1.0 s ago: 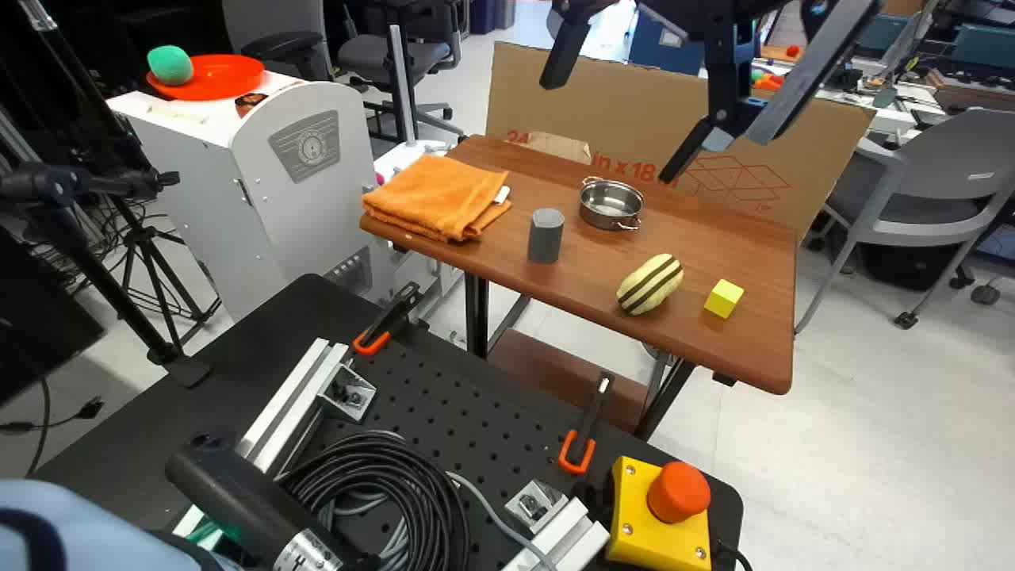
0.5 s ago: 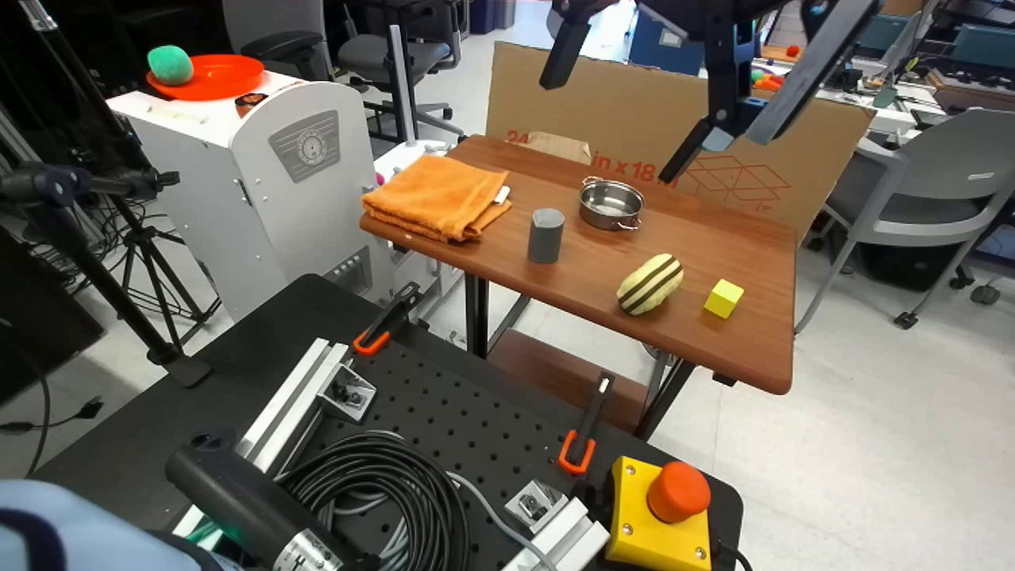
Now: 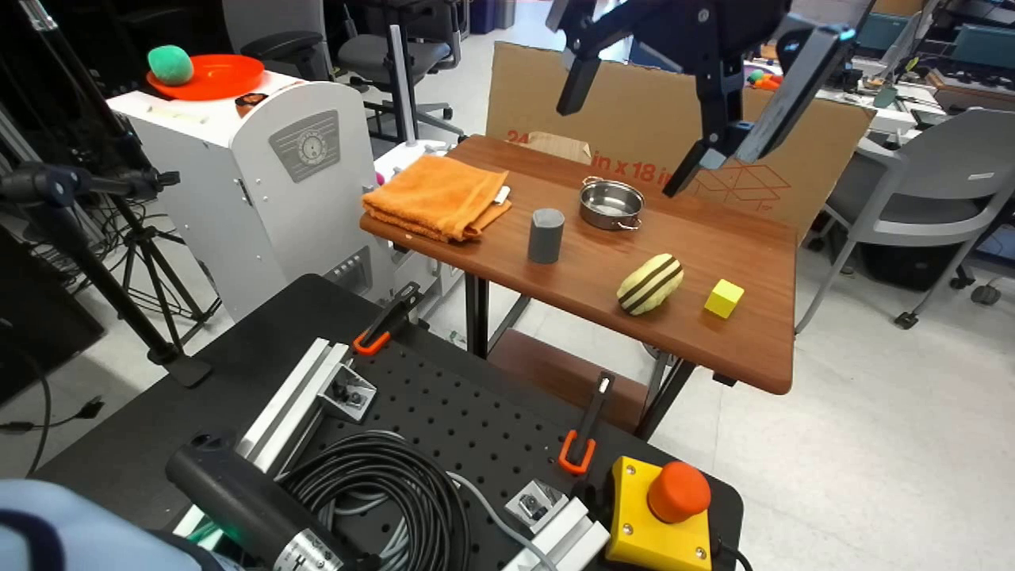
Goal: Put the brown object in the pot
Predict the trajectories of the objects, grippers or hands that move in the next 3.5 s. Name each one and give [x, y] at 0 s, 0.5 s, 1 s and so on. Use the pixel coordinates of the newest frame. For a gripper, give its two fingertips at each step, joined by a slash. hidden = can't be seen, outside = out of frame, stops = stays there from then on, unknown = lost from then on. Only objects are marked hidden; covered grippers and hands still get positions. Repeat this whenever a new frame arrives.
brown and yellow striped plush toy: [650, 284] [650, 284] [650, 284] [650, 284] [648, 282] [632, 226] [620, 194] [613, 183]
robot gripper: [565, 113]/[669, 194] [585, 175]/[660, 231] [616, 215]/[682, 258] [626, 246]/[690, 285] [638, 259]/[674, 287] [633, 205]/[649, 228] [624, 173]/[634, 194] [619, 163]/[626, 183]

